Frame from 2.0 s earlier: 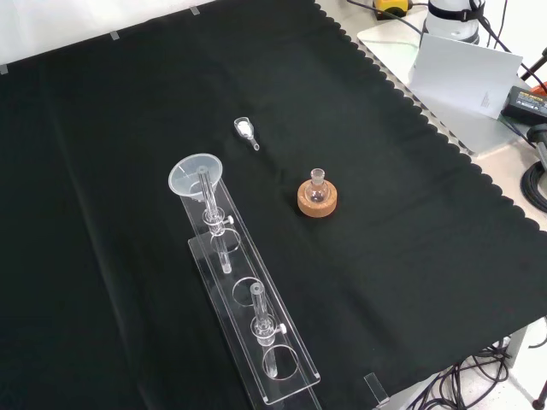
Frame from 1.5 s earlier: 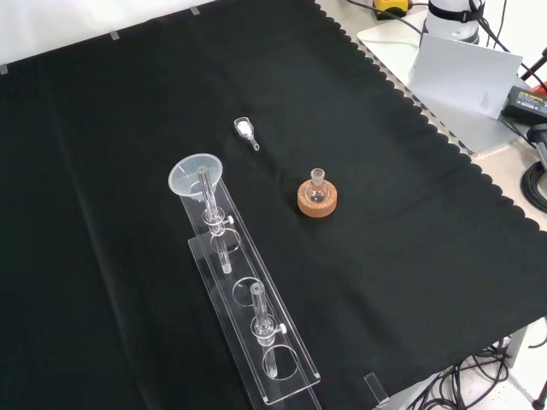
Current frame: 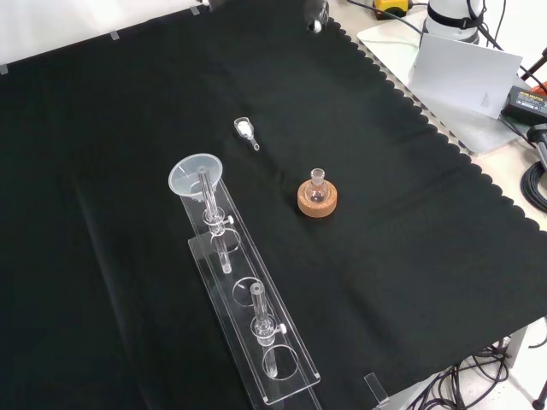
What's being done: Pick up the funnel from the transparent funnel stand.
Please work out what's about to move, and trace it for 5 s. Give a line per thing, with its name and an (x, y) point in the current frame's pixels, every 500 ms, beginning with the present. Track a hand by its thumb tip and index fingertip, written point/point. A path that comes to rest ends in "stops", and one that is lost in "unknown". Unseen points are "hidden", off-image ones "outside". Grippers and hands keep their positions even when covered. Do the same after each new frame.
white robot hand: (315, 31)/(210, 10) (312, 54)/(208, 37) (298, 80)/(194, 66) (276, 107)/(172, 97) (254, 134)/(150, 127) (251, 151)/(151, 145) (253, 163)/(155, 158) (253, 175)/(155, 174) (244, 182)/(150, 182) (235, 187)/(145, 187) (237, 188)/(147, 189)

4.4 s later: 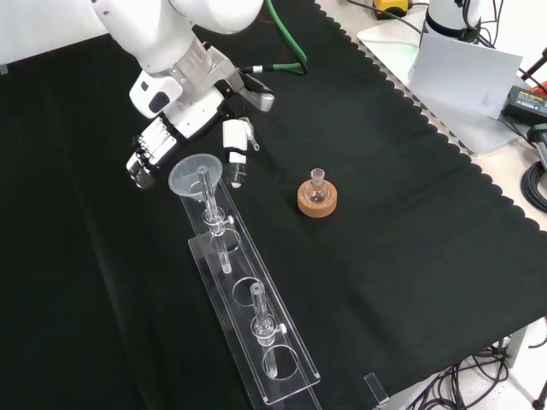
translucent plastic funnel: (196, 178) (196, 178) (196, 178) (196, 178) (196, 178) (196, 178) (196, 178) (196, 177) (195, 174) (194, 169) (192, 161)
white robot hand: (235, 186)/(144, 187) (237, 188)/(146, 189) (239, 190)/(148, 190) (239, 191)/(149, 192) (235, 192)/(149, 193) (232, 193)/(148, 194) (229, 193)/(148, 195) (227, 193)/(155, 195) (226, 190)/(160, 192) (225, 184)/(159, 183) (225, 173)/(158, 170)

